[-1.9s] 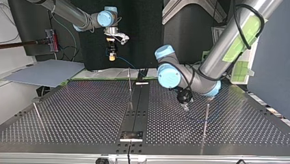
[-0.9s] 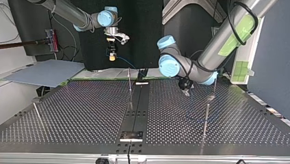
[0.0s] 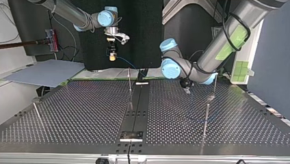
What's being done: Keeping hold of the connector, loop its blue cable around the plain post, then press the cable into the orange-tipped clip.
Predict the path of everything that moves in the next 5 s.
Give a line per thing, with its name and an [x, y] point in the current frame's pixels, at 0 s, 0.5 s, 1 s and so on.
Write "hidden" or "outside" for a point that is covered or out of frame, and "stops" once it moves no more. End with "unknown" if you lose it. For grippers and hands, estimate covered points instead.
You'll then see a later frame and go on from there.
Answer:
robot's left gripper: [190, 89] [188, 86] [188, 84] [181, 84] [172, 80] [162, 78] [153, 75] [145, 73] [139, 71] [136, 72] [138, 71]

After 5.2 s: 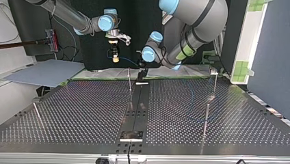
robot's right gripper: [116, 59] [118, 57] [118, 57] [114, 57] [114, 57] [114, 59] [114, 58] [113, 60] [111, 63] [108, 64] [108, 63]

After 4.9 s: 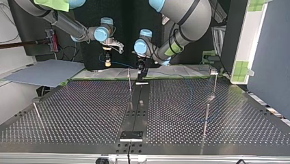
blue cable with connector: [184, 83] [185, 84] [185, 84] [185, 85] [185, 86] [184, 86] [182, 88] stops
robot's left gripper: [139, 73] [140, 77] [140, 83] [141, 86] [142, 85] [144, 81] [145, 81] [145, 76] [144, 63] [142, 58] [142, 58]
robot's right gripper: [108, 63] [108, 66] [107, 72] [106, 79] [107, 79] [107, 79] [105, 78] stops

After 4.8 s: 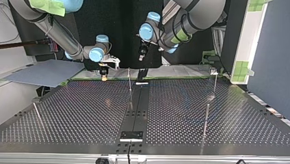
robot's left gripper: [141, 58] [142, 59] [132, 59] [132, 61] [133, 59] [137, 59] [137, 59] [137, 59] [136, 59] [139, 56] [146, 51]
robot's right gripper: [105, 77] [105, 77] [105, 77] [105, 77] [105, 77] [105, 77] [105, 76] [106, 76] [106, 74] [110, 68] [112, 66]

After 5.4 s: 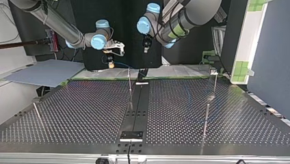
robot's left gripper: [146, 50] [145, 49] [143, 51] [144, 53] [143, 57] [145, 52] [140, 57] [139, 60] [141, 66] [145, 64] [149, 53]
robot's right gripper: [112, 64] [108, 63] [111, 58] [113, 57] [116, 53] stops

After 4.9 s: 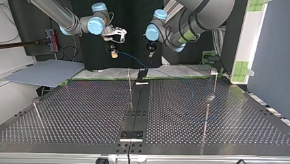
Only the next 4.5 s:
robot's left gripper: [150, 54] [150, 63] [161, 80] [159, 74] [162, 71] [162, 67] [162, 63] [157, 67] [156, 66] [150, 68]

